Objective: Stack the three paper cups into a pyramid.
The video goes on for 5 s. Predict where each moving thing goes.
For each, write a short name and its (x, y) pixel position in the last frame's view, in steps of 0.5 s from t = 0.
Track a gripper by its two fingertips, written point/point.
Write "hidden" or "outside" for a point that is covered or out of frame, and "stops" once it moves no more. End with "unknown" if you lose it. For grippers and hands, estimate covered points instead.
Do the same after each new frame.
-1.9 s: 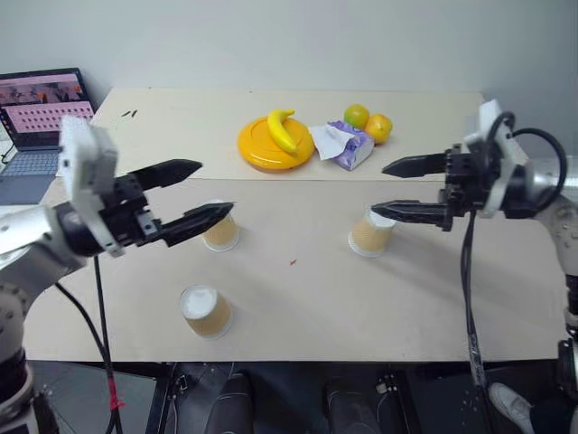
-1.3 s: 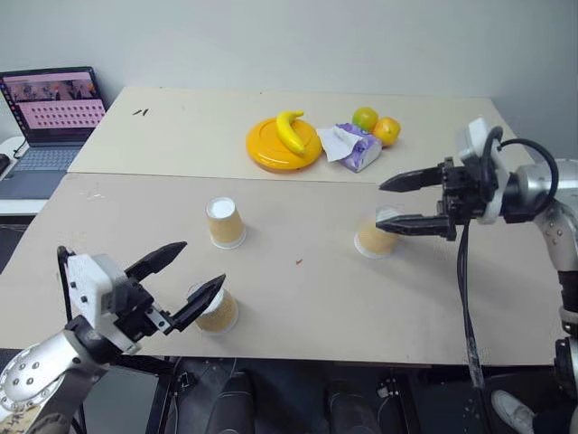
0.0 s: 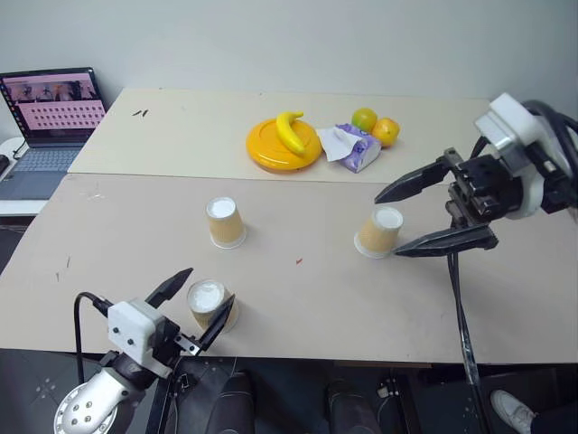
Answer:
brown paper cup: (210, 309) (215, 306) (247, 259) (282, 257) (308, 262) (330, 265) (330, 269) stops
left gripper: (193, 268)/(235, 294) (205, 278)/(236, 297) (243, 230)/(268, 255) (283, 227)/(304, 256) (314, 232)/(330, 262) (339, 236)/(353, 267) (344, 198)/(364, 234) (350, 160)/(376, 202) (230, 131)/(268, 162) (185, 182)/(227, 196) (191, 194)/(230, 207)
right gripper: (374, 202)/(394, 253) (374, 198)/(393, 251) (380, 200)/(397, 254) (390, 210)/(400, 264) (401, 216)/(403, 270) (413, 222)/(410, 272) (416, 205)/(412, 255) (419, 188)/(414, 238) (379, 173)/(387, 222) (371, 165)/(379, 212) (382, 167)/(389, 217)

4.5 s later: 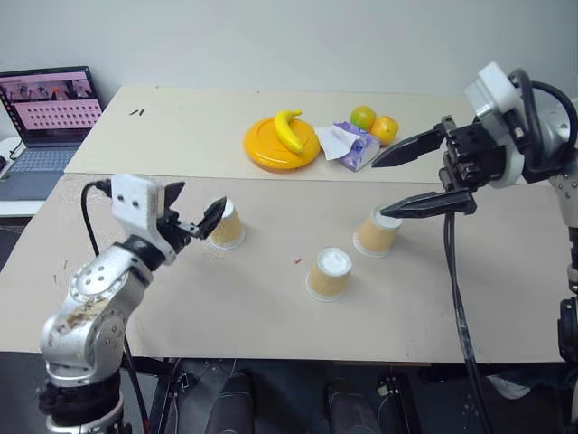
brown paper cup: (225, 223) (225, 223) (225, 223) (231, 222) (240, 255) (270, 271) (289, 276) stops
left gripper: (185, 182)/(227, 196) (191, 194)/(230, 207) (206, 201)/(242, 214) (219, 201)/(246, 210) (233, 230)/(255, 249) (267, 244)/(285, 272) (291, 248)/(306, 282) (294, 235)/(309, 276) (283, 177)/(303, 215) (271, 132)/(294, 168) (252, 167)/(270, 210)
right gripper: (371, 165)/(379, 212) (382, 167)/(389, 217) (395, 169)/(402, 222) (404, 169)/(408, 223) (403, 172)/(405, 223) (402, 175)/(401, 227) (409, 173)/(406, 226) (420, 172)/(412, 224) (430, 192)/(416, 232) (436, 211)/(417, 239) (402, 211)/(386, 237)

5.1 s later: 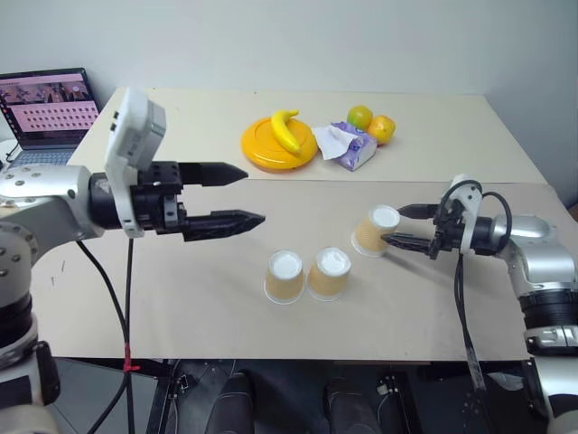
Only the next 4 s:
brown paper cup: (377, 232) (371, 229) (360, 207) (337, 214) (326, 232) (324, 239) (322, 245) (322, 247) (329, 248)
left gripper: (248, 175)/(266, 218) (236, 201)/(252, 245) (243, 223)/(254, 265) (253, 233)/(262, 274) (256, 233)/(265, 273) (255, 231)/(265, 271) (254, 228)/(264, 268) (254, 223)/(264, 263) (255, 215)/(266, 255)
right gripper: (396, 211)/(380, 237) (380, 203)/(365, 225) (368, 175)/(354, 206) (344, 176)/(332, 216) (330, 193)/(321, 234) (326, 201)/(317, 241) (322, 208)/(314, 247) (326, 200)/(322, 242) (404, 162)/(397, 207)

